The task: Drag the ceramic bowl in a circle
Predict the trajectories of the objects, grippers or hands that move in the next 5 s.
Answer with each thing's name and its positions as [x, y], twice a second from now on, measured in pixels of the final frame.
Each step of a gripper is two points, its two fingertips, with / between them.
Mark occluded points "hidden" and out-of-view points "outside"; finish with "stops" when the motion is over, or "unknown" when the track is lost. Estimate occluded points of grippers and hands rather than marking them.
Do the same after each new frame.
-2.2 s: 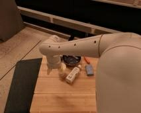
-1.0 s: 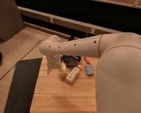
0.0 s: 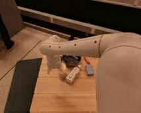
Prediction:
robot's right gripper: [50, 74]/[64, 72] [60, 62]/[73, 61] [65, 58]/[78, 57] [71, 56]/[84, 56] [81, 53]/[93, 54] [80, 55]/[91, 55] [79, 56]/[89, 55] [77, 54]/[87, 53] [76, 56]/[86, 55] [74, 60]/[83, 58] [76, 62]/[81, 61]

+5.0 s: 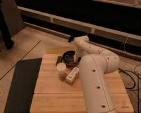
black ceramic bowl: [72, 59] [69, 59] [72, 59] [74, 58] [74, 57] [71, 58] [70, 61] [76, 61] [76, 59] [70, 57] [70, 58]
white labelled bottle: [73, 75] [73, 75] [73, 75] [73, 75] [73, 75] hidden [74, 75] [76, 75] hidden [77, 76] [77, 76]
robot's right gripper: [76, 62]/[81, 61] [78, 59]/[79, 59] [86, 59]/[87, 59] [86, 57]/[87, 57] [82, 56]/[82, 56] [77, 56]/[77, 56] [81, 61]/[82, 61] [88, 61]/[89, 61] [85, 56]/[85, 56] [78, 57]/[78, 57] [78, 57]/[79, 57]

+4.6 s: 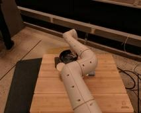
black ceramic bowl: [69, 57] [70, 58] [73, 59] [77, 60] [78, 59] [74, 58] [68, 58] [67, 58] stops
robot's right gripper: [77, 57]/[77, 56] [80, 57]/[81, 57] [81, 60]/[82, 60] [89, 62]/[90, 61] [87, 58]/[87, 57] [81, 58]/[82, 58] [75, 58]/[77, 57] [74, 59]/[78, 58] stops

